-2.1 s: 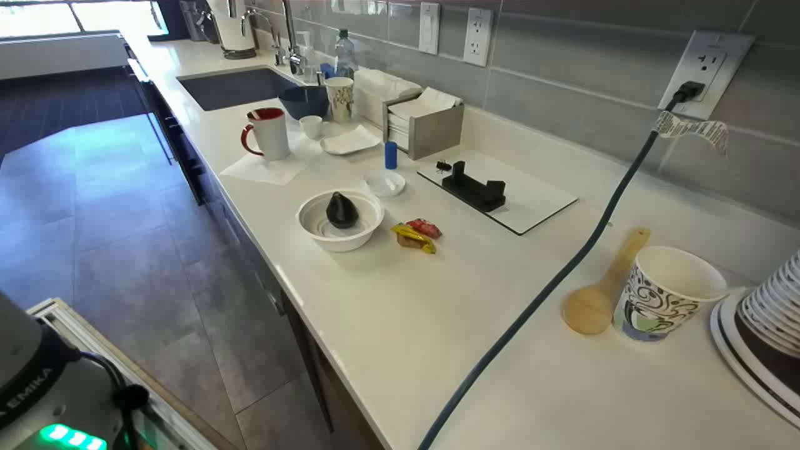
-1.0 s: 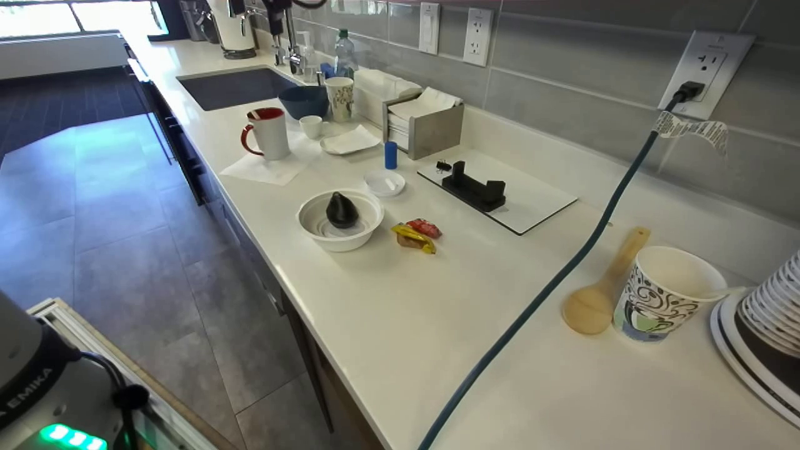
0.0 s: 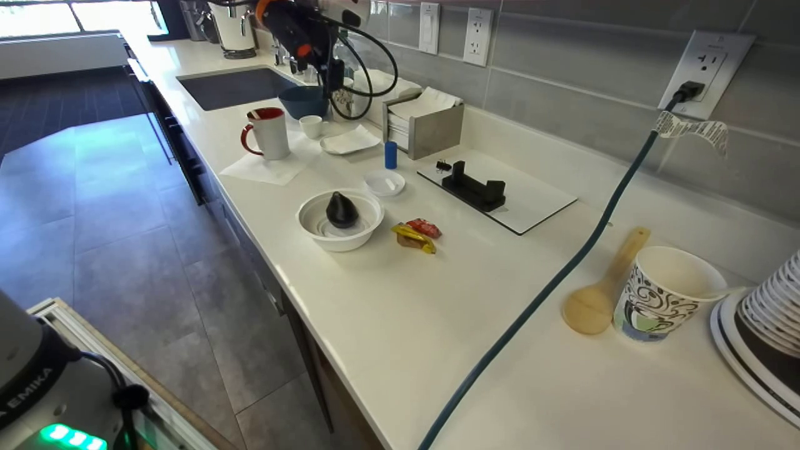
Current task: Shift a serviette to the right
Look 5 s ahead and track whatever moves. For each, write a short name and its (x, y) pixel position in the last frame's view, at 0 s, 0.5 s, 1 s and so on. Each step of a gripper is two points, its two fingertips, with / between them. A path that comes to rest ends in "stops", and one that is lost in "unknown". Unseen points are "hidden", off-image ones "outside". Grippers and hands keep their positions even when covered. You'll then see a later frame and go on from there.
gripper: (327, 99)/(305, 72) (332, 103)/(311, 76) (341, 111)/(322, 85) (355, 140)/(340, 116) (363, 149)/(351, 128) (366, 151)/(355, 130) (365, 154)/(357, 139) (364, 146)/(362, 143) (363, 137)/(362, 136) (362, 139)/(361, 137) (363, 147)/(362, 146)

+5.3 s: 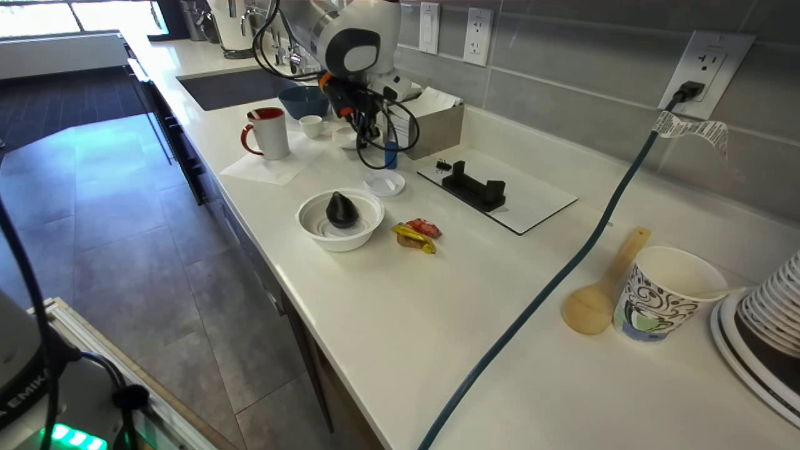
white paper serviette: (356, 136) (356, 136) (355, 136) (355, 135) (353, 127) (355, 113) (386, 126) (415, 161) (432, 200) (444, 233) (452, 249)
gripper: (363, 147)/(362, 146) (363, 150)/(361, 146) (363, 152)/(358, 144) (361, 145)/(360, 144) (358, 140)/(358, 140) (352, 109)/(352, 109) (392, 117)/(392, 116) (422, 127)/(422, 127) (442, 193)/(442, 193) (445, 202)/(442, 207) (432, 163)/(422, 169)

